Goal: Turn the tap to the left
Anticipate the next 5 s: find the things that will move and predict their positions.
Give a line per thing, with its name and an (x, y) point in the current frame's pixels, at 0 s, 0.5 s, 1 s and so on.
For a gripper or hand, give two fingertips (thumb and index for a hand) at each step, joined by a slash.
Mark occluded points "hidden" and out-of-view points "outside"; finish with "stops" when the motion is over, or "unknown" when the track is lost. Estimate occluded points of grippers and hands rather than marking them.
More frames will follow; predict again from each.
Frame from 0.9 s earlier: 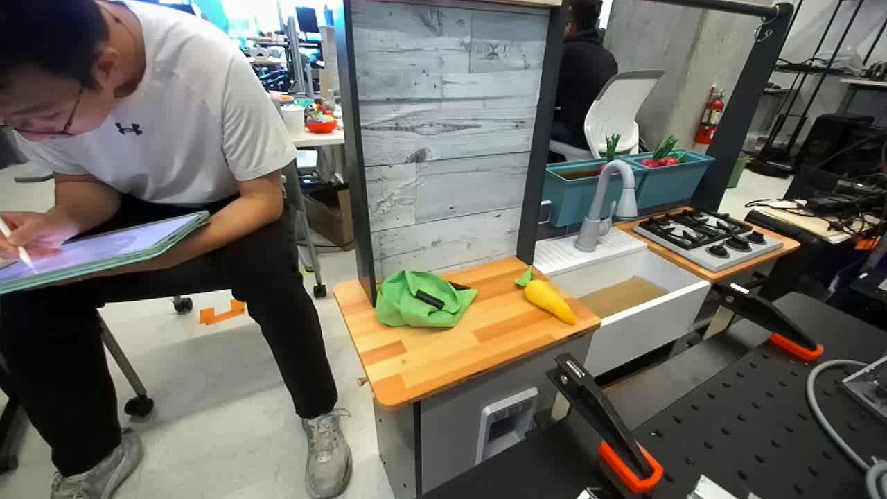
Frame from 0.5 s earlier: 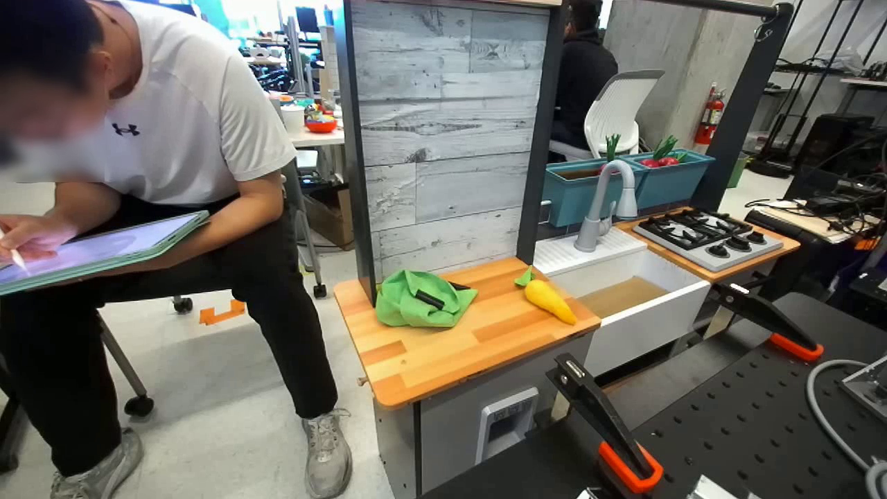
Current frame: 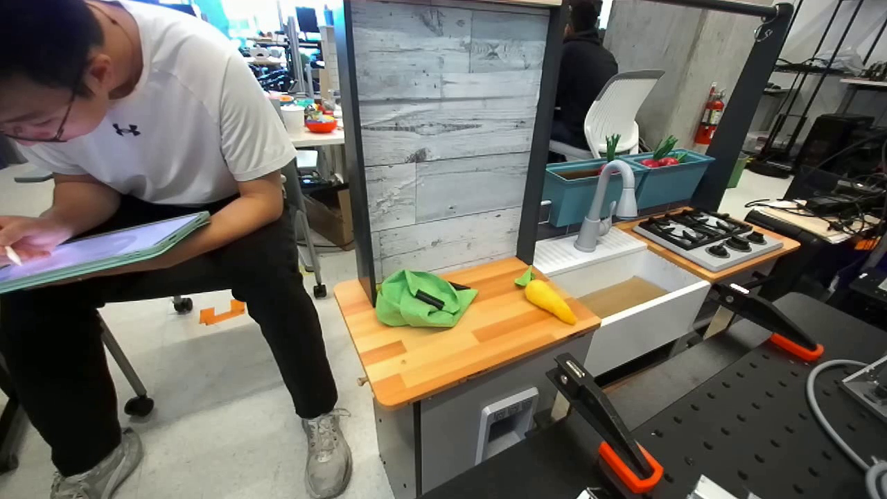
hand holding stylus: (4, 247)/(14, 258) (6, 248)/(14, 259) (3, 244)/(8, 257) (7, 236)/(6, 253) (23, 229)/(47, 247) (21, 242)/(45, 262) (8, 234)/(16, 264) (7, 237)/(16, 255) (9, 231)/(18, 259) (21, 237)/(37, 269) (9, 234)/(19, 265)
gripper: outside outside/(860, 14) (840, 104)/(776, 97) (791, 140)/(732, 129) (770, 161)/(714, 153) (770, 162)/(713, 154) (745, 194)/(692, 187) (709, 213)/(661, 211) (686, 201)/(641, 201) (667, 204)/(638, 204) (655, 207)/(641, 207)

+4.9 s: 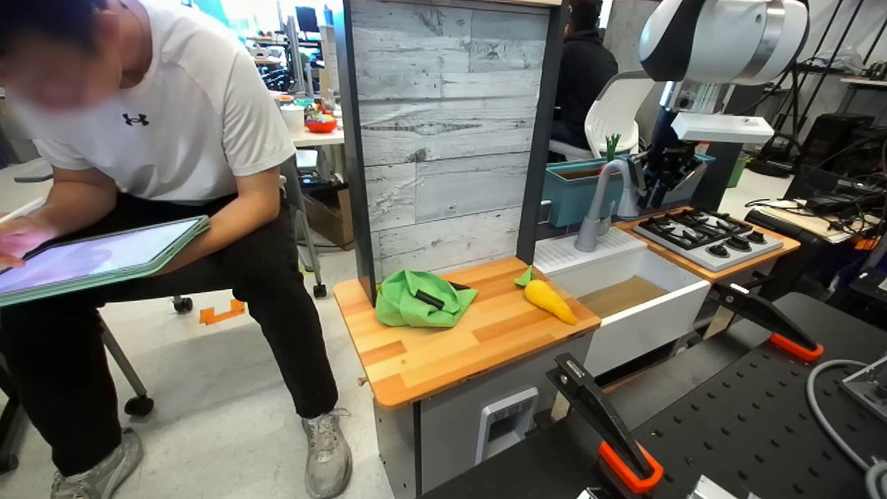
grey toy faucet: (606, 204) (606, 204) (606, 204) (606, 204) (605, 204) (602, 204) (600, 204) (595, 203) (590, 203) stops
hand holding stylus: (10, 233)/(19, 263) (7, 239)/(17, 274) (7, 241)/(7, 276) (7, 241)/(2, 272) (6, 241)/(2, 264) (5, 240)/(4, 259) (4, 239)/(5, 253) (8, 240)/(14, 255) (13, 242)/(24, 258) (18, 244)/(34, 260) (19, 246)/(35, 262)
gripper: (654, 207)/(642, 207) (668, 204)/(634, 204) (660, 198)/(618, 198) (645, 199)/(624, 199) (638, 199)/(625, 199) (633, 199)/(621, 198) (625, 199)/(612, 197) (610, 198)/(597, 195) (573, 194)/(561, 190) (574, 207)/(544, 198) (580, 208)/(540, 196)

